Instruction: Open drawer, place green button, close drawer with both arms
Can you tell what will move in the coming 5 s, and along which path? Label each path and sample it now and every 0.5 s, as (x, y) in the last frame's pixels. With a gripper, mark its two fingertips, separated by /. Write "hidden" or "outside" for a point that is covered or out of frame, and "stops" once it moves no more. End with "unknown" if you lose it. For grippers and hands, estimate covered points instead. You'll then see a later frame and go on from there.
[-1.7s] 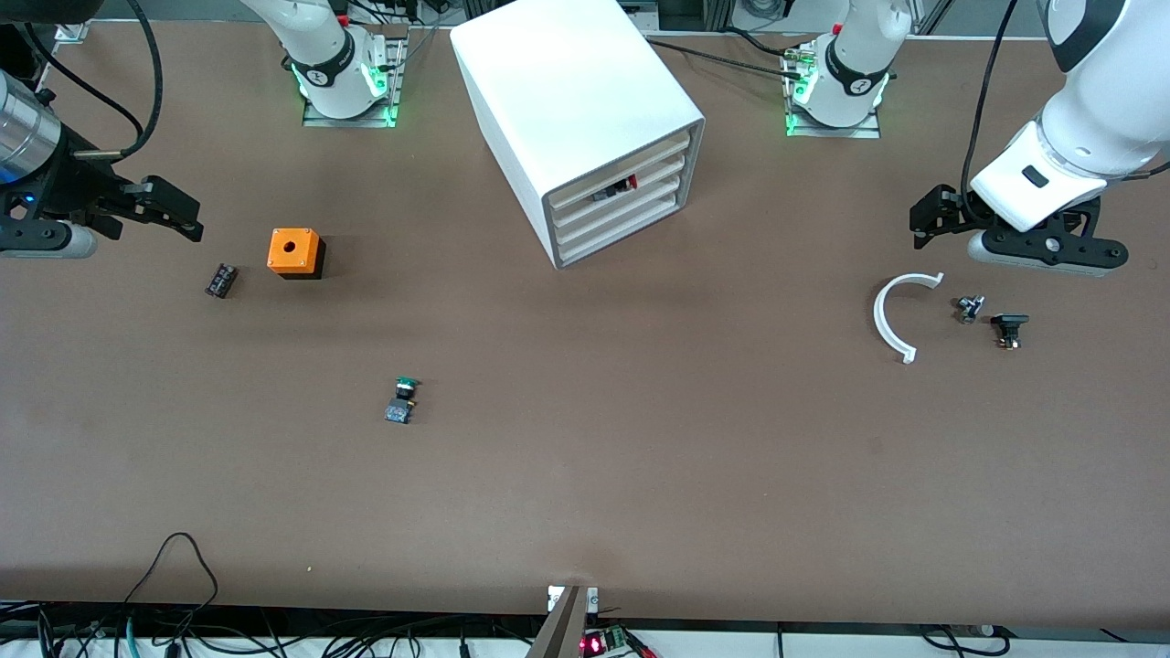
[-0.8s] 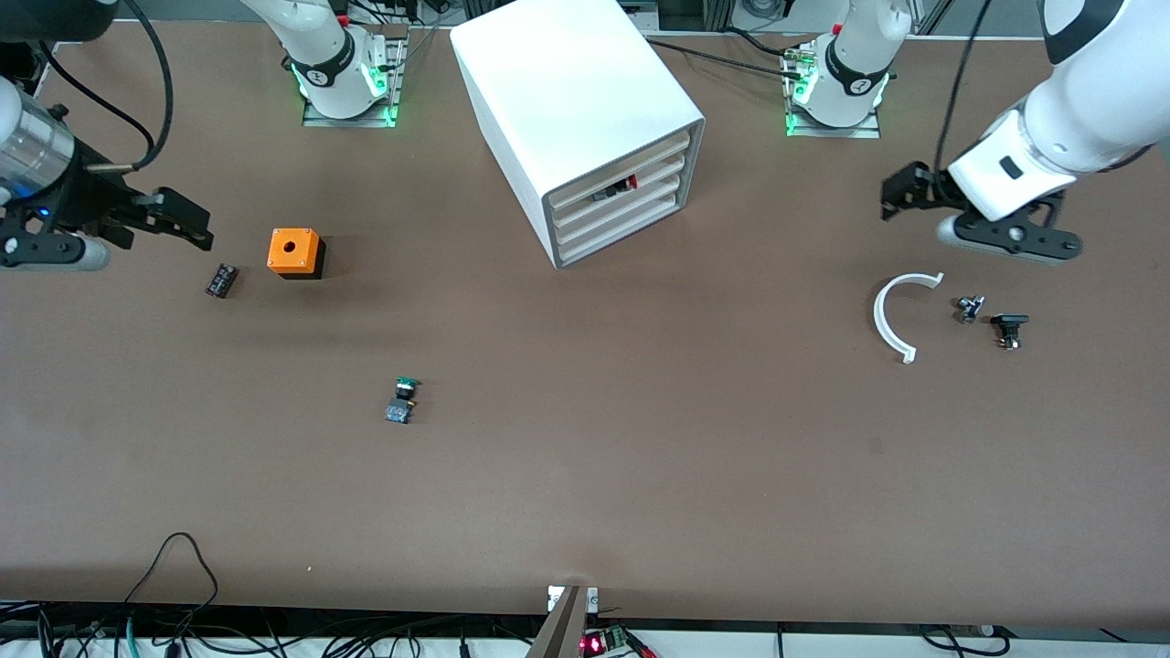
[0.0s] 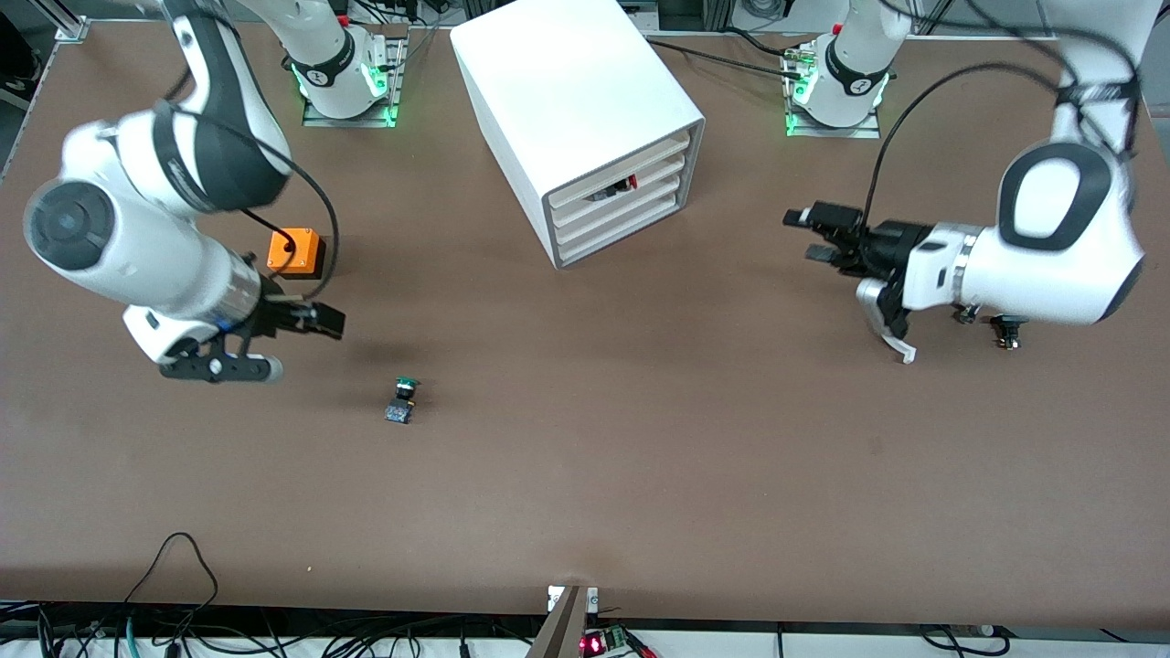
green button: (402, 400) (402, 400) (402, 400) (402, 400) (402, 400) (402, 398) (403, 390) (404, 381) (469, 356) (552, 328) (591, 322)
white drawer: (594, 163) (594, 163) (594, 163) (594, 163) (594, 163) (597, 168) (608, 191) (620, 215) (632, 239) (643, 261) (643, 261)
robot's left gripper: (784, 219)/(804, 250) (730, 234)/(738, 265) (685, 210)/(690, 240) (654, 198)/(657, 217) (643, 196)/(647, 213) (638, 194)/(639, 200) (639, 200)/(640, 203) (663, 249)/(664, 253) (683, 292)/(683, 295) (701, 314)/(707, 334) (750, 311)/(757, 345)
robot's right gripper: (276, 333)/(336, 335) (328, 385)/(380, 390) (363, 412)/(408, 419) (366, 413)/(410, 420) (385, 412)/(422, 414) (387, 417)/(407, 418) (380, 409)/(401, 411) (380, 395)/(401, 401) (442, 372)/(462, 384) (532, 332)/(550, 348) (598, 304)/(613, 321)

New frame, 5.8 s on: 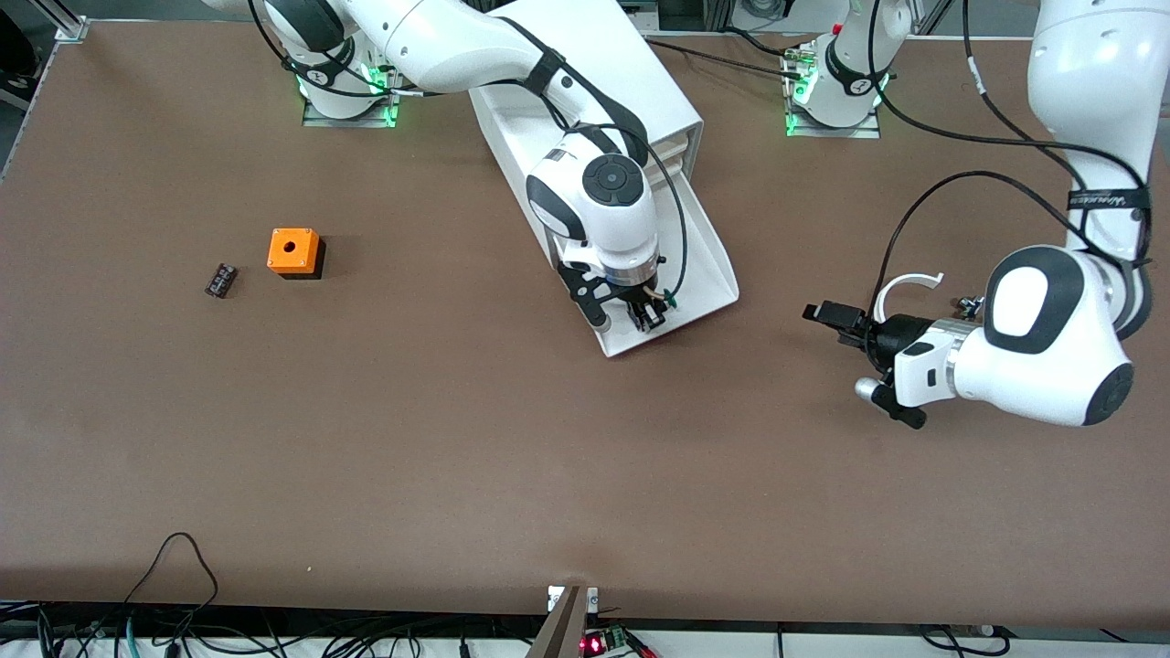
green button: (649, 313) (649, 318) (649, 318) (649, 318) (649, 318) (649, 318) (643, 307) (625, 267) (608, 234) (600, 219) hidden
white drawer: (643, 261) (643, 261) (643, 261) (643, 261) (643, 261) (643, 261) (637, 250) (620, 212) (603, 179) (596, 166) (595, 163)
robot's left gripper: (805, 311)/(837, 335) (849, 325)/(907, 343) (897, 368)/(966, 384) (862, 375)/(925, 372) (726, 367)/(775, 351) (672, 350)/(716, 328) (661, 335)/(705, 315) (639, 291)/(683, 274) (622, 253)/(666, 235) (611, 237)/(655, 219) (608, 229)/(651, 211)
robot's right gripper: (634, 310)/(645, 327) (633, 312)/(644, 330) (617, 309)/(640, 350) (539, 330)/(575, 372) (433, 355)/(485, 383) (305, 362)/(365, 378) (217, 330)/(281, 340) (173, 277)/(241, 285) (147, 223)/(218, 232) (145, 223)/(215, 231) (115, 226)/(185, 239)

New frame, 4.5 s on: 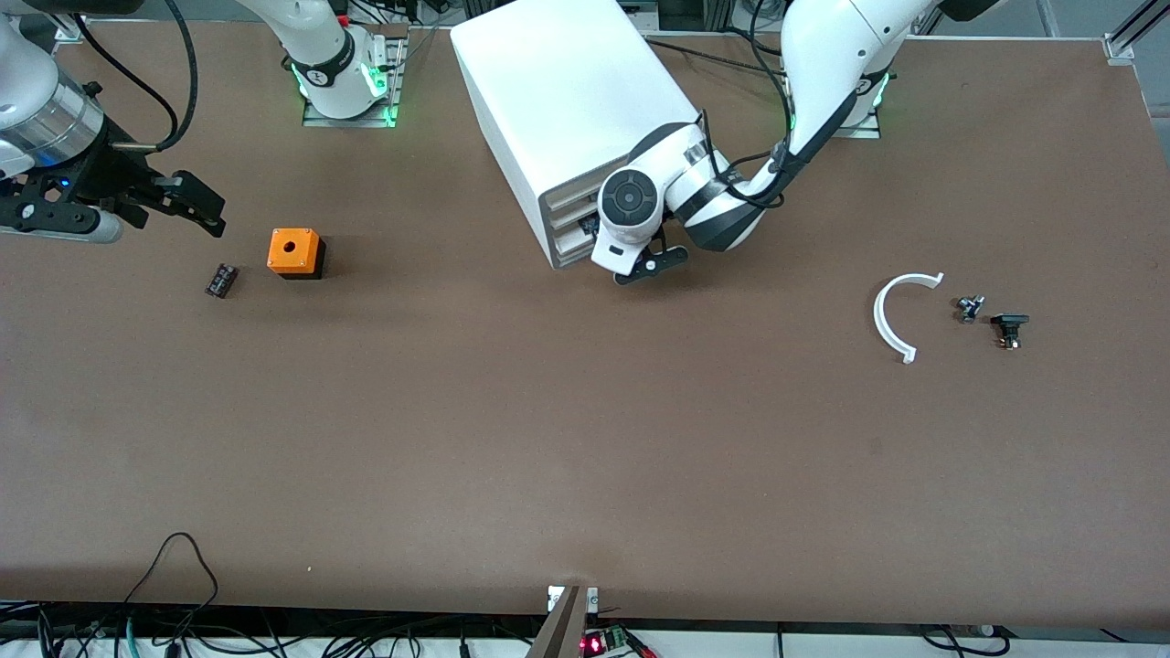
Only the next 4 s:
robot's left gripper: (612, 238)/(656, 221) (608, 229)/(651, 211) (627, 248)/(674, 227) (731, 296)/(793, 288) (833, 312)/(905, 318) (938, 278)/(1012, 286) (943, 256)/(1017, 265) stops
robot's right gripper: (146, 222)/(217, 230) (116, 226)/(185, 239) (114, 231)/(187, 242) (121, 244)/(195, 255) (123, 235)/(194, 245) (120, 235)/(191, 245) (118, 235)/(190, 245) (115, 226)/(187, 236) (114, 220)/(186, 231)

